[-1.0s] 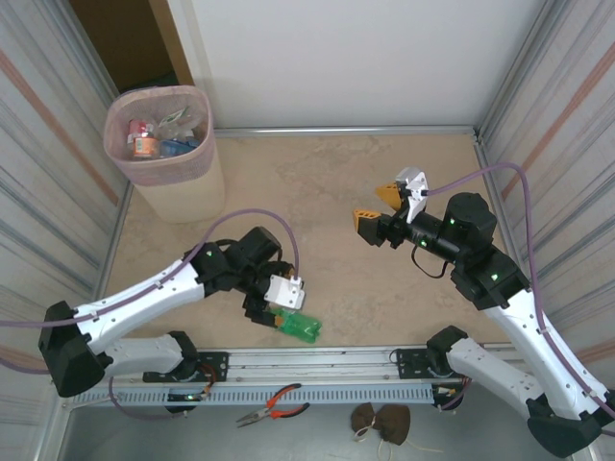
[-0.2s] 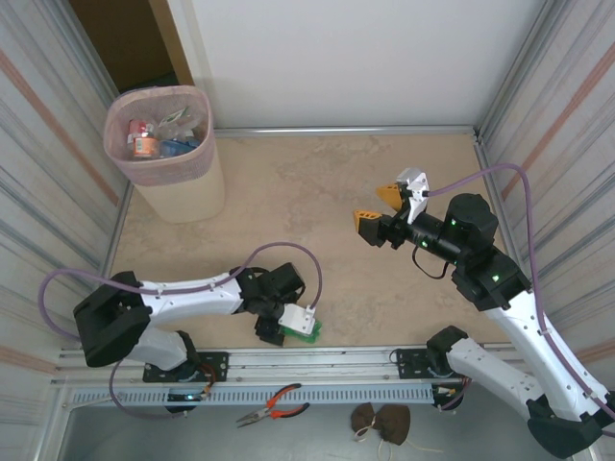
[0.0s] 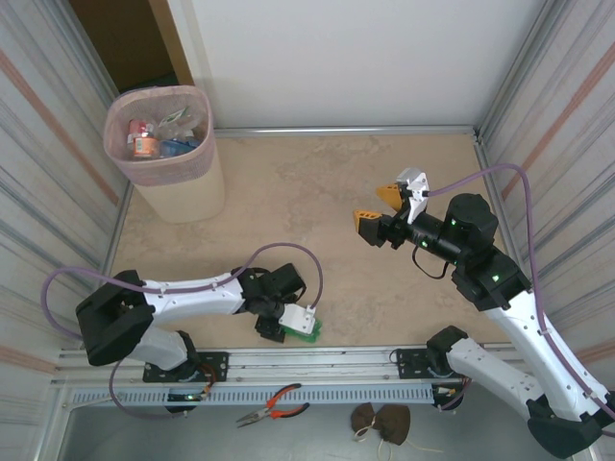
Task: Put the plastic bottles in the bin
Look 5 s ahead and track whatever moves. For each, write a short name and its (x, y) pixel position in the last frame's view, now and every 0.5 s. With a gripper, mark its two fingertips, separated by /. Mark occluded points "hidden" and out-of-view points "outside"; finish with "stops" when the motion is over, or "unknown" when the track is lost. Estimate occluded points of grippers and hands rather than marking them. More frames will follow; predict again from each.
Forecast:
green plastic bottle: (291, 323) (293, 308) (289, 233) (258, 132) (199, 95) (191, 108) (193, 117) stops
robot's left gripper: (292, 312)/(284, 335) (294, 304)/(288, 325) (281, 228)/(289, 248) (252, 134)/(271, 145) (184, 101)/(205, 100) (182, 124)/(203, 120) (168, 115)/(194, 110) (194, 131)/(218, 130) (191, 201)/(224, 200) (188, 235)/(221, 235) (189, 219)/(221, 222)
robot's right gripper: (356, 211)/(377, 191) (356, 211)/(377, 191) (356, 211)/(377, 191) (356, 210)/(377, 191) (355, 210)/(376, 191) (355, 210)/(376, 191) (354, 208)/(375, 189) (363, 201)/(387, 185) (396, 203)/(434, 198) (416, 223)/(450, 228) (412, 215)/(445, 219)

